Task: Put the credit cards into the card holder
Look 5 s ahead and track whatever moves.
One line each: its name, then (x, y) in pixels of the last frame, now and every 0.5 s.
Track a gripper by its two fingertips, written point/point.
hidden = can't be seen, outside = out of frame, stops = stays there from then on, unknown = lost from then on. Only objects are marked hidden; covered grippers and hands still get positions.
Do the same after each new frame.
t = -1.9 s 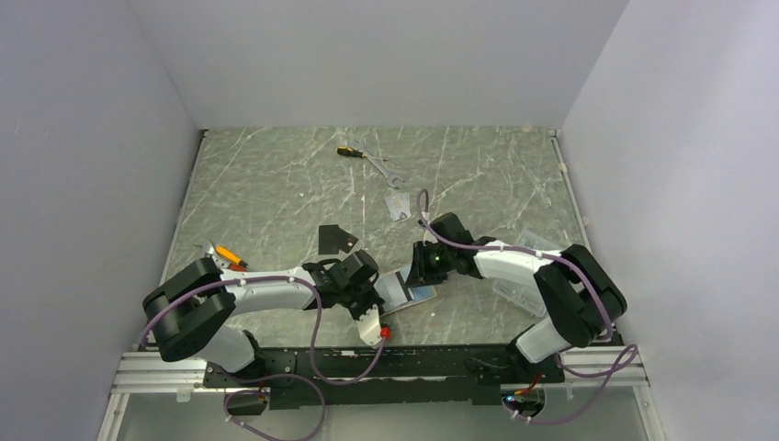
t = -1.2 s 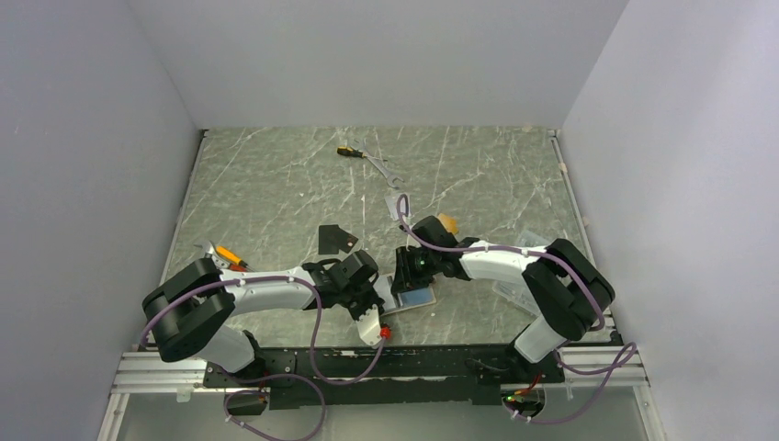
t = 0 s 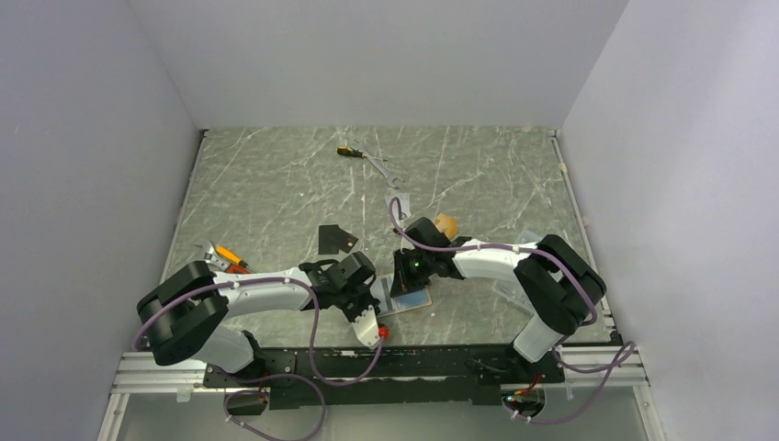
robot's left gripper: (369, 297)/(368, 298) (364, 293)/(361, 296) (377, 234)/(377, 239) (417, 220)/(419, 223) (424, 220)/(426, 223) (426, 225)/(429, 227) (429, 226)/(431, 229) (428, 227)/(434, 232) (425, 231)/(433, 237) (428, 237)/(432, 239) (432, 236)/(433, 236)
robot's right gripper: (391, 294)/(391, 294) (399, 279)/(407, 279) (449, 228)/(460, 234) (456, 226)/(456, 226) (458, 226)/(458, 227) (457, 223)/(458, 224) (456, 227)/(456, 228) stops

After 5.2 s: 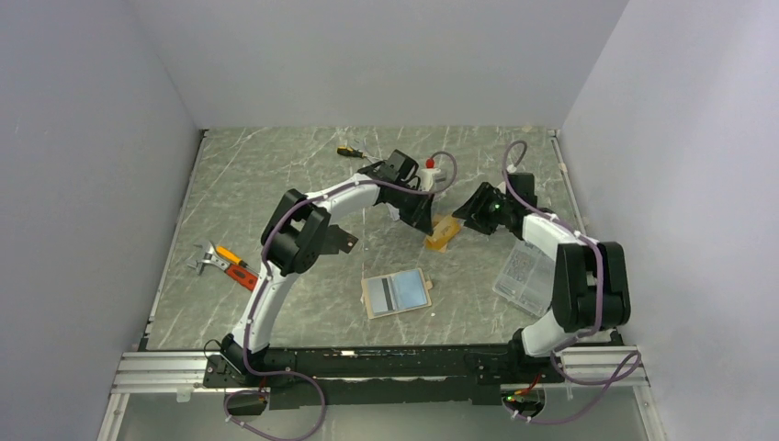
gold credit card: (444, 229) (443, 218) (443, 208) (443, 207) (440, 210) (438, 209) (439, 208) (441, 208) (439, 208) stops
robot's left gripper: (432, 233)/(432, 234) (429, 221)/(429, 221) (432, 216)/(432, 216) (431, 216)/(432, 214) (432, 213)/(433, 209) (431, 212)/(431, 210) (432, 209)/(433, 207) (435, 221)/(438, 215) (433, 222)/(438, 217) (433, 218)/(435, 215) (435, 215)/(436, 213)
robot's right gripper: (454, 214)/(465, 223) (451, 220)/(462, 232) (443, 208)/(447, 214) (440, 211)/(440, 211) (436, 218)/(436, 218) (436, 217)/(437, 217) (437, 213)/(437, 213) (439, 213)/(439, 213) (431, 220)/(431, 220) (430, 216)/(430, 217) (433, 213)/(434, 214)

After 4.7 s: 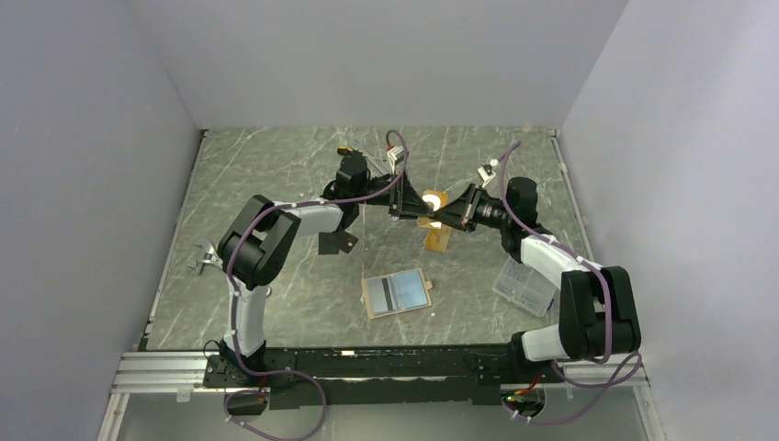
gold credit card: (432, 208) (437, 206) (444, 204) (454, 205) (450, 211) (438, 220) stops
gold card with black stripe: hidden (436, 207) (442, 213) (459, 239) stops
robot's right gripper: (431, 215)/(431, 215) (435, 212)/(436, 214) (445, 205)/(446, 206) (454, 207)/(454, 207) (451, 217)/(451, 217) (437, 224)/(438, 224) (429, 222)/(429, 222) (433, 222)/(433, 223) (425, 223)/(426, 224) (422, 226)/(422, 226) (425, 233)/(425, 233)

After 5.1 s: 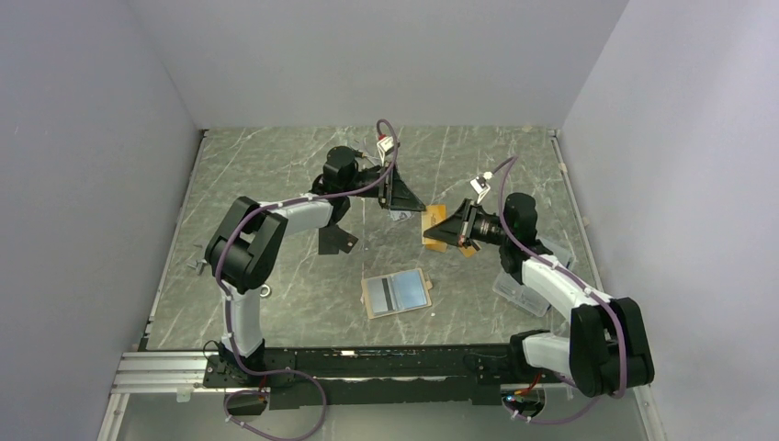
gold credit card: (433, 224) (431, 223) (432, 229) (430, 249) (431, 276) (432, 281) (432, 280) (430, 280) (427, 283) stops
robot's left gripper: (425, 209)/(425, 208) (426, 210)/(426, 210) (426, 211)/(426, 211) (399, 221)/(403, 228) (374, 280)/(376, 293) stops
robot's right gripper: (425, 232)/(425, 232) (421, 228)/(423, 230) (431, 218)/(431, 218) (416, 259)/(416, 259) (429, 274)/(430, 274) (430, 278)/(430, 278) (431, 276)/(432, 276) (427, 276)/(427, 276) (425, 281)/(425, 281) (421, 282)/(421, 282) (419, 283)/(419, 283)

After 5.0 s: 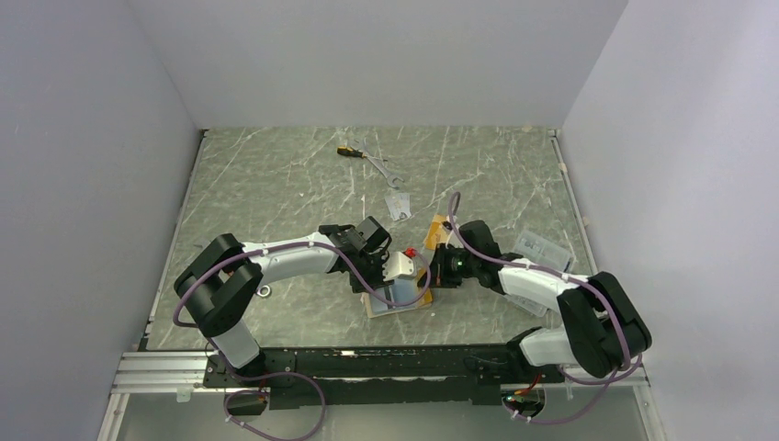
tan card holder with blue sleeves: (397, 294) (397, 294) (397, 294) (397, 294) (397, 295) (400, 296) (415, 291) stops
gold credit card: (424, 286) (415, 297) (398, 293) (398, 293) (405, 292) (410, 294) (421, 291) (421, 290) (421, 282) stops
silver card with black stripe: (381, 296) (381, 296) (381, 296) (381, 296) (381, 298) (385, 299) (400, 292) (403, 292) (403, 292) (403, 292) hidden
robot's left gripper: (371, 284)/(372, 291) (371, 283)/(371, 290) (366, 267)/(366, 275) (371, 272)/(371, 280) (380, 291)/(379, 298) (389, 290)/(388, 297) (397, 281)/(395, 289) (388, 280)/(386, 287) (394, 284)/(392, 291) (389, 292)/(387, 297) (390, 293)/(388, 297)
robot's right gripper: (419, 283)/(419, 283) (410, 290)/(411, 290) (392, 285)/(393, 285) (393, 289)/(393, 289) (399, 288)/(399, 288) (408, 291)/(408, 291) (421, 287)/(422, 287) (421, 287)/(421, 288) (422, 274)/(422, 274) stops

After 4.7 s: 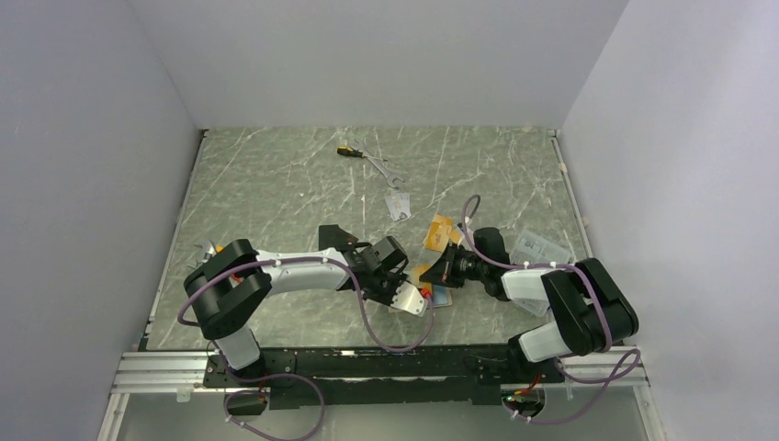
gold credit card: (421, 281) (421, 284) (422, 286) (421, 286) (420, 287) (420, 287) (420, 289) (417, 290) (415, 290) (410, 291) (407, 291)
robot's right gripper: (421, 277)/(421, 277) (421, 280)/(421, 280) (423, 283)/(423, 283) (419, 282)/(419, 283) (417, 285)/(417, 285) (415, 284)/(416, 284) (417, 279)/(426, 283) (412, 283)/(422, 285) (409, 284)/(422, 286) (398, 287)/(412, 288) (413, 291)/(419, 292)

